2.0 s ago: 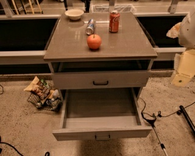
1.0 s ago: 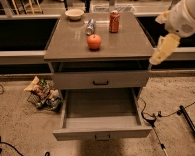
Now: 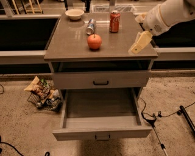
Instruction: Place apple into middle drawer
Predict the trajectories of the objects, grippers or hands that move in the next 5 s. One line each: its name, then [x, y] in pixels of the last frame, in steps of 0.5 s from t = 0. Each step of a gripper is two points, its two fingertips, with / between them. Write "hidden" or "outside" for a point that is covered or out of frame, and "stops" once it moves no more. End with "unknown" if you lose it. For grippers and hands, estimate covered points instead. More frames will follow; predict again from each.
red apple: [94, 42] [94, 42] [94, 42] [94, 42] [94, 42] [95, 40] [96, 39] [96, 44] [96, 48] [96, 54] [94, 63]
robot gripper with cream fingers: [130, 53]/[136, 19] [115, 56]/[122, 27] [104, 55]/[115, 31] [98, 52]/[109, 29] [91, 47]/[100, 30] [90, 44]/[95, 32] [92, 43]/[96, 31] [92, 48]/[96, 35] [91, 53]/[96, 39] [91, 59]/[95, 44] [88, 68]/[94, 53]

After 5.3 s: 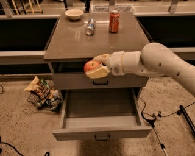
red apple: [92, 69] [97, 82] [101, 93] [104, 101] [105, 101] [105, 101] [107, 102] [108, 104] [109, 106] [110, 106] [110, 108]
robot gripper with cream fingers: [87, 74]/[93, 59] [91, 87]/[97, 73] [96, 98]/[102, 86] [99, 105]/[106, 94] [100, 105]/[106, 93] [101, 105]/[107, 93] [102, 106]/[108, 94] [104, 108]/[109, 97] [105, 110]/[110, 100] [106, 109]/[111, 99] [105, 112]/[116, 97]

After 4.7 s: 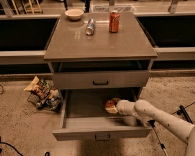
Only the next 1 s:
robot gripper with cream fingers: [106, 109]/[112, 99] [105, 113]/[117, 96] [107, 115]/[119, 94]

